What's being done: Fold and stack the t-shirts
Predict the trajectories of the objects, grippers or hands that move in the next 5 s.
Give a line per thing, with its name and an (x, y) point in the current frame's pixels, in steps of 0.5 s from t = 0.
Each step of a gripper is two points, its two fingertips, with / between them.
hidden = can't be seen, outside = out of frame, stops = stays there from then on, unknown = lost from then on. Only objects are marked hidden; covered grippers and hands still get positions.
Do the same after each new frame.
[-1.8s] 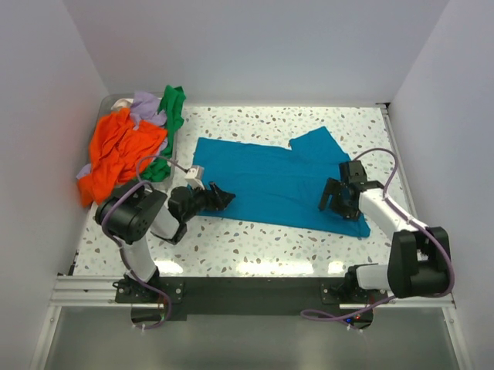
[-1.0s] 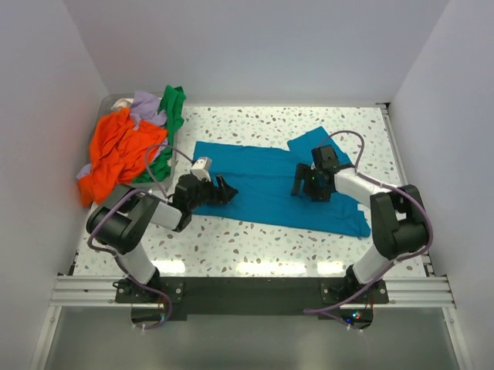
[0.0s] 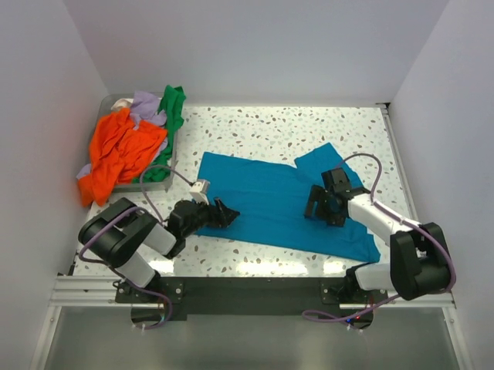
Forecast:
robot's left gripper: (226, 210)/(239, 213) (219, 204)/(237, 207) (210, 188)/(232, 192) (205, 190)/(227, 193) (205, 191)/(228, 195) (206, 193)/(228, 196) (206, 193)/(229, 197) (206, 191)/(229, 194) (204, 164)/(225, 166) (197, 160)/(210, 160) (198, 157)/(207, 157)
robot's right gripper: (306, 216)/(327, 223) (311, 173)/(332, 181) (320, 139)/(332, 142) (325, 139)/(335, 141) (327, 140)/(333, 142) (327, 141)/(332, 143) (326, 142)/(329, 143) (329, 143)/(329, 143) (344, 146)/(344, 146) (348, 148)/(348, 148) (348, 148)/(348, 148)

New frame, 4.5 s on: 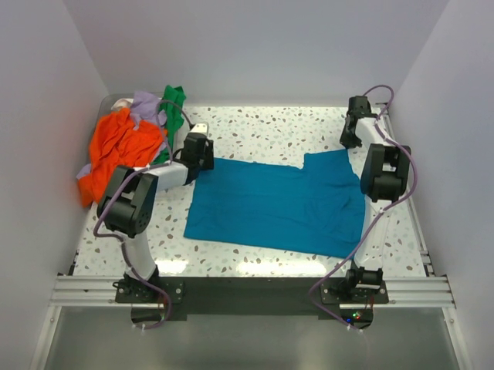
teal t-shirt: (285, 206) (285, 206) (285, 206) (285, 206) (285, 204) (286, 199) (286, 194) (287, 197) (287, 201) (287, 205) (286, 209)
robot's left gripper: (198, 160)/(210, 160) (198, 156)/(206, 157) (199, 155)/(204, 155) (205, 154)/(205, 154) (207, 152)/(207, 152) (211, 138)/(211, 138) (210, 140)/(210, 140) (206, 145)/(206, 145) (199, 154)/(199, 154) (197, 159)/(197, 159) (195, 163)/(195, 163)
robot's right gripper: (348, 148)/(348, 148) (348, 148)/(348, 148) (348, 148)/(348, 148) (347, 148)/(347, 148) (341, 147)/(341, 147) (340, 132)/(340, 132) (347, 133)/(347, 133) (350, 149)/(350, 149) (356, 165)/(356, 165) (359, 180)/(359, 180) (361, 185)/(361, 185)

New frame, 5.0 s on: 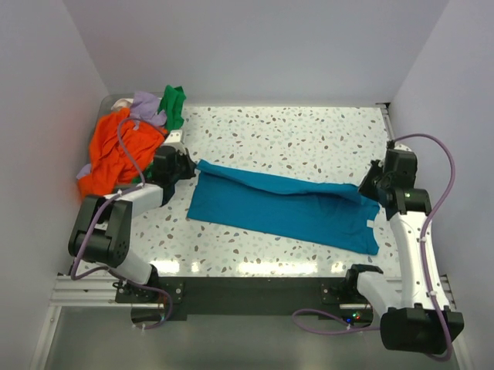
robot's left gripper: (194, 164)/(194, 164) (187, 165)/(201, 165) (195, 172)/(209, 172) stops
robot's right gripper: (361, 186)/(361, 186) (347, 192)/(357, 196) (315, 191)/(323, 194) (313, 191)/(322, 194) (315, 191)/(318, 192) (311, 194)/(311, 194) (302, 208)/(303, 208) (298, 211)/(306, 213) (307, 205)/(320, 207) (309, 213)/(322, 215) (306, 212)/(320, 214)

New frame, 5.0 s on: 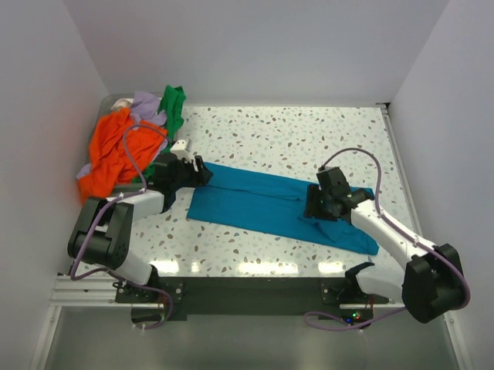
teal t-shirt: (286, 208) (286, 208) (286, 208) (286, 208) (286, 208) (286, 208) (286, 208) (286, 190) (281, 178) (275, 179) (275, 191)
robot's left gripper: (198, 173)/(212, 173) (215, 169)/(227, 171) (219, 174)/(231, 175) (216, 173)/(229, 174) (213, 172)/(225, 172) (208, 160)/(222, 161) (229, 173)/(242, 176) (225, 171)/(239, 175) (220, 179)/(235, 184) (222, 186)/(236, 191) (234, 216)/(246, 223)
robot's right gripper: (305, 214)/(319, 216) (337, 188)/(349, 194) (360, 188)/(368, 193) (364, 193)/(367, 195) (367, 196)/(368, 196) (356, 175)/(369, 183) (332, 198)/(345, 205) (327, 167)/(339, 173) (317, 138)/(329, 143) (303, 132)/(317, 136) (282, 131)/(296, 135)

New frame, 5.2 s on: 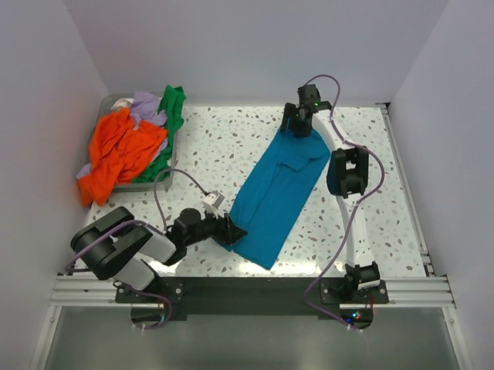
teal t-shirt: (276, 197) (277, 195) (281, 191) (283, 187) stops
robot's left gripper: (235, 224)/(247, 231) (230, 231)/(243, 239) (243, 231)/(257, 238) (254, 234)/(267, 243) (254, 238)/(267, 248) (242, 235)/(256, 244) (238, 240)/(249, 247) (235, 242)/(247, 248) (236, 243)/(246, 248) (241, 249)/(246, 252) (245, 253)/(245, 253)
robot's right gripper: (280, 132)/(295, 136) (285, 140)/(300, 143) (284, 152)/(299, 154) (278, 138)/(292, 141) (269, 145)/(284, 147) (286, 177)/(302, 178) (303, 230)/(315, 232) (307, 251)/(317, 253) (308, 255)/(310, 255) stops

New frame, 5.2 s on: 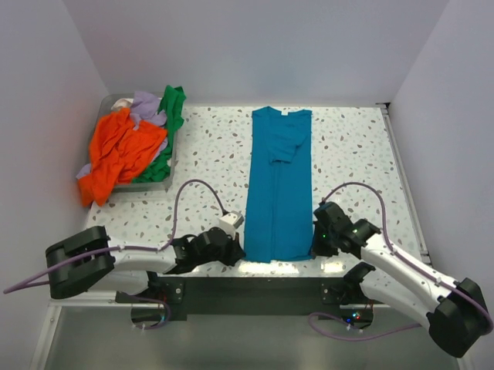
teal t-shirt: (279, 187) (279, 183) (279, 175) (279, 167) (279, 159) (281, 156) stops
robot's left gripper: (245, 253)/(245, 253) (248, 242)/(248, 242) (253, 225)/(253, 225) (251, 201)/(251, 201) (247, 175)/(247, 175) (255, 160)/(255, 160) (251, 152)/(251, 152) (252, 149)/(252, 149) (241, 147)/(254, 149) (235, 171)/(248, 174) (241, 178)/(253, 181)
robot's right gripper: (310, 253)/(310, 253) (306, 240)/(306, 240) (300, 219)/(300, 219) (295, 194)/(295, 194) (296, 175)/(296, 175) (305, 165)/(305, 165) (304, 160)/(304, 160) (310, 155)/(310, 155) (301, 149)/(316, 153) (305, 171)/(319, 174) (308, 188)/(316, 190)

